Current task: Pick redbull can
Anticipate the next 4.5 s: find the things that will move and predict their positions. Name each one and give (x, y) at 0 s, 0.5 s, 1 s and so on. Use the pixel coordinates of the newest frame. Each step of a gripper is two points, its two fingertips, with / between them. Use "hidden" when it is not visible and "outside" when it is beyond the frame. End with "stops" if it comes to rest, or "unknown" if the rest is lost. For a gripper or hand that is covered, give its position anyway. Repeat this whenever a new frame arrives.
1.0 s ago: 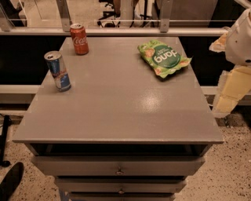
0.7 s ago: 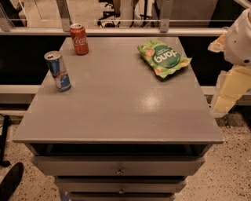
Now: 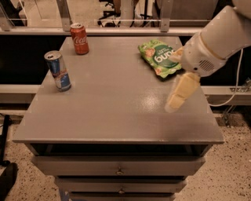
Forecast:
robot gripper: (169, 110)/(169, 58) (133, 102)/(139, 58) (115, 98)/(125, 56) (105, 94)/(119, 54) (86, 86)/(102, 48) (68, 82)/(86, 45) (51, 81)/(72, 46) (45, 83)/(62, 52) (44, 78)/(55, 60) (48, 74)/(58, 59)

